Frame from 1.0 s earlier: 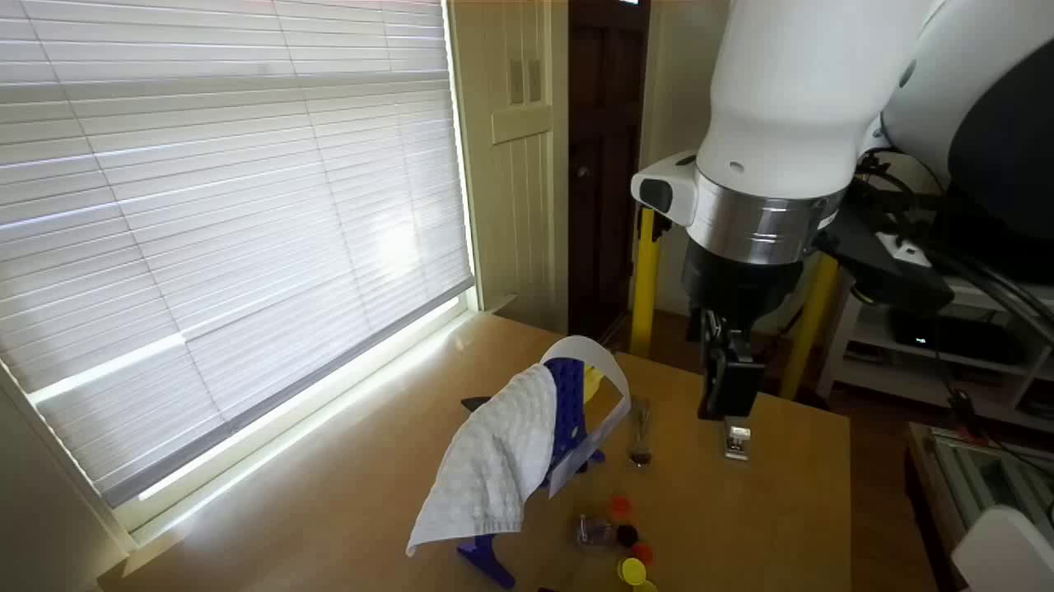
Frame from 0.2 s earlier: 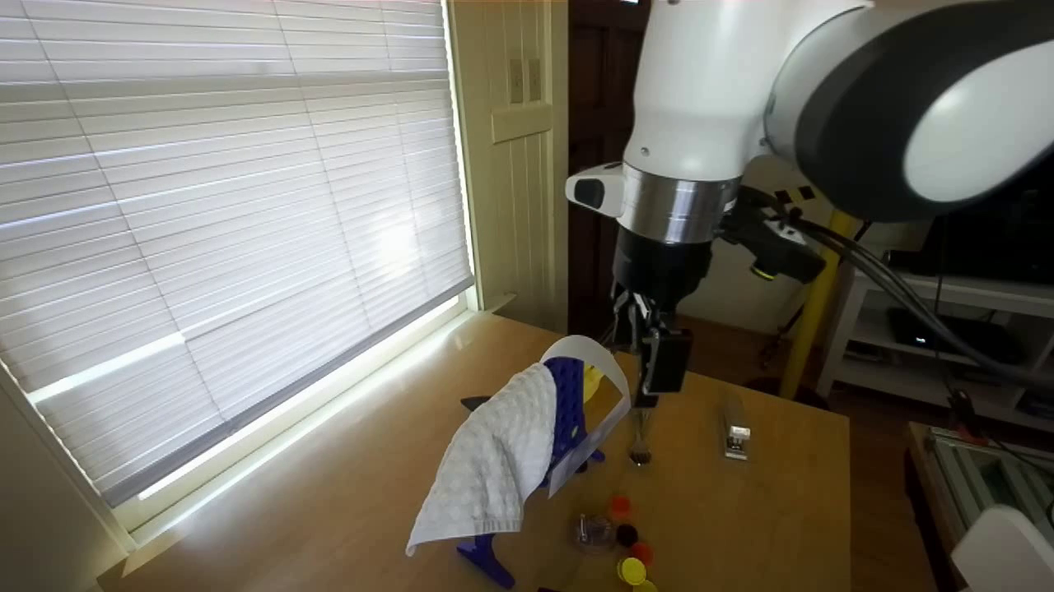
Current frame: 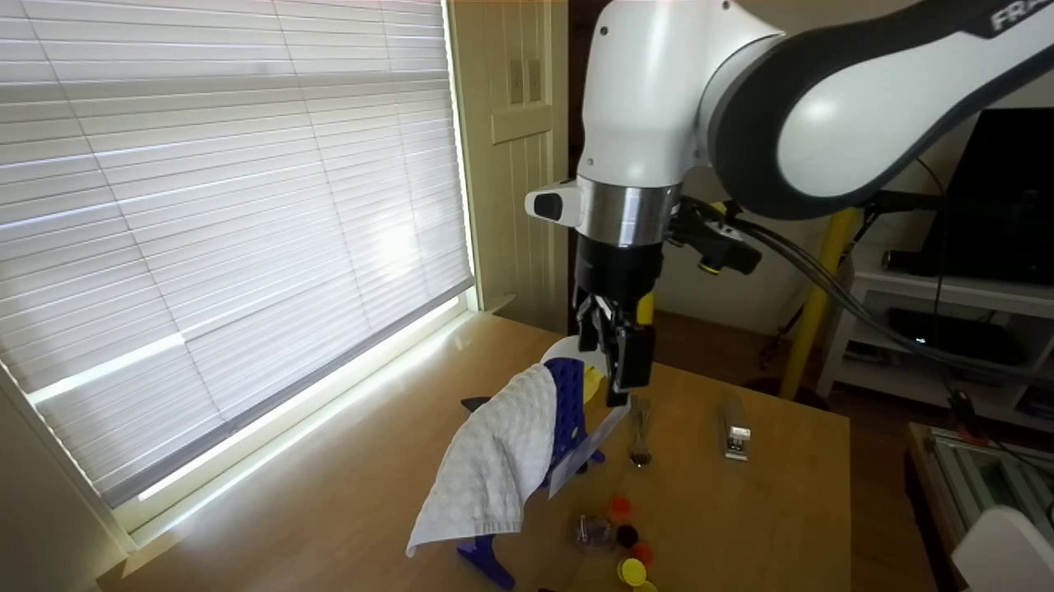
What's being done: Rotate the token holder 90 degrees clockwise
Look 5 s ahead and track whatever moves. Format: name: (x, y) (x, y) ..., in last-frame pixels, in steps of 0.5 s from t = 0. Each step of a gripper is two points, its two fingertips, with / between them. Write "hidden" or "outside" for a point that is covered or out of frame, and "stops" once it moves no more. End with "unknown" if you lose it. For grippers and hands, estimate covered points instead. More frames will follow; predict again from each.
blue token holder: (527, 452) (527, 452) (527, 452) (527, 452) (527, 452) (527, 452) (531, 453) (533, 454) (531, 454) (525, 426) (518, 408)
white cloth towel: (491, 455) (491, 455) (491, 455) (491, 455) (491, 455) (491, 455) (493, 457) (497, 458) (495, 457) (475, 425) (460, 403)
gripper: (589, 350)/(614, 400) (528, 353)/(561, 394) (530, 338)/(563, 371) (529, 337)/(564, 370) (533, 345)/(570, 373) (539, 367)/(566, 383) (543, 372)/(562, 381) (548, 374)/(557, 378) (548, 374)/(557, 378) (544, 345)/(553, 350) (549, 336)/(555, 343)

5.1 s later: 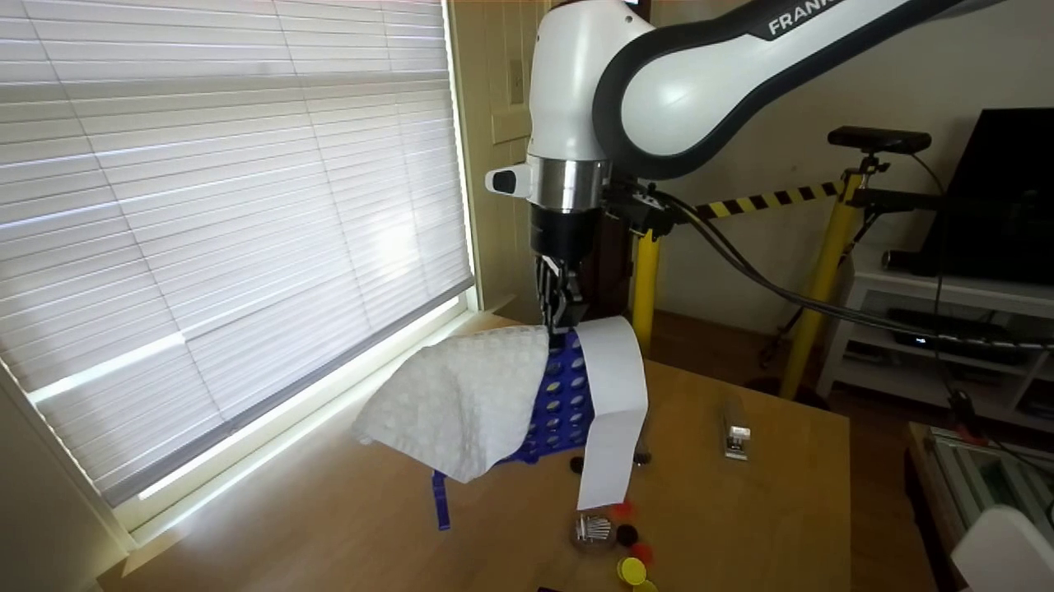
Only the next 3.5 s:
blue token holder: (516, 405) (529, 401) (518, 419) (502, 435) (479, 444) (469, 451) stops
white cloth towel: (456, 398) (459, 386) (443, 391) (426, 397) (408, 397) (399, 402) (399, 409) (399, 413)
white paper strip: (611, 398) (603, 413) (578, 435) (551, 451) (522, 454) (506, 457) stops
gripper: (552, 338)/(556, 345) (555, 343)/(553, 351) (542, 367)/(537, 375) (512, 373)/(506, 381) (485, 376)/(478, 384) (482, 393)/(474, 400) (481, 391)/(468, 403) (485, 357)/(449, 388)

